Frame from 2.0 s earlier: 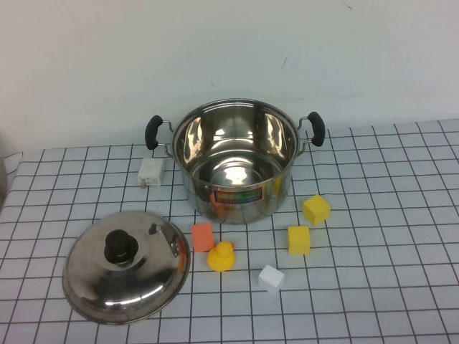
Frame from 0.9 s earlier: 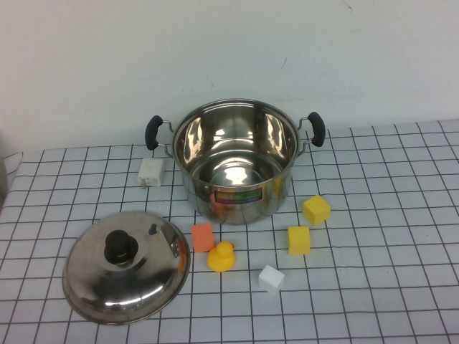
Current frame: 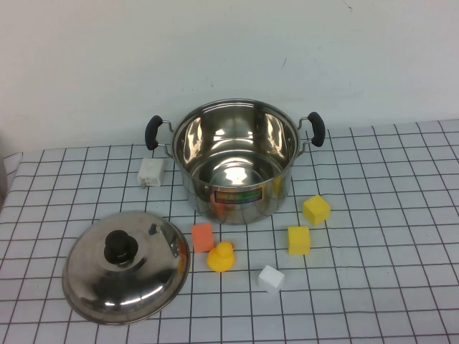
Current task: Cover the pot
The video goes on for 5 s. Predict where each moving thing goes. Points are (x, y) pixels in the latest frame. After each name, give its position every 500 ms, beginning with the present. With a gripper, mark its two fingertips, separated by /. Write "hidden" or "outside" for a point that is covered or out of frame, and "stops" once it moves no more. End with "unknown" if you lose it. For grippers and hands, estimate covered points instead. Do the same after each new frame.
steel lid with black knob: (126, 267) (126, 267) (126, 267) (126, 267) (126, 267) (126, 267) (126, 267) (108, 240) (86, 186) (135, 144) (231, 120)
robot's left gripper: outside outside outside (57, 166)/(57, 166) (93, 199)/(117, 200) (103, 224)/(135, 225) (108, 240)/(136, 240) (101, 226)/(119, 223) (43, 150)/(68, 149) (125, 69)/(147, 70) (223, 84)/(242, 89)

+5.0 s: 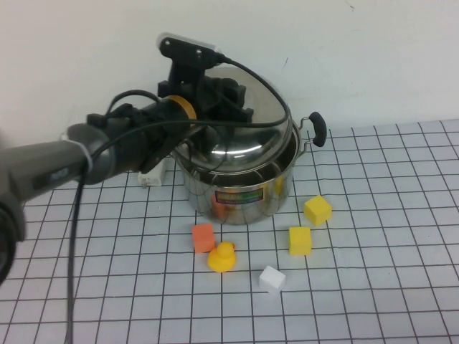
steel lid with black knob: (231, 120) (238, 135) (241, 141) (243, 142) stops
robot's left gripper: (223, 84)/(242, 89) (236, 103)/(254, 107) (238, 107)/(255, 110) (240, 108)/(258, 112) (241, 109)/(258, 112) (239, 109)/(261, 113) (210, 56)/(229, 60) (135, 11)/(135, 11) (43, 103)/(43, 103) outside outside

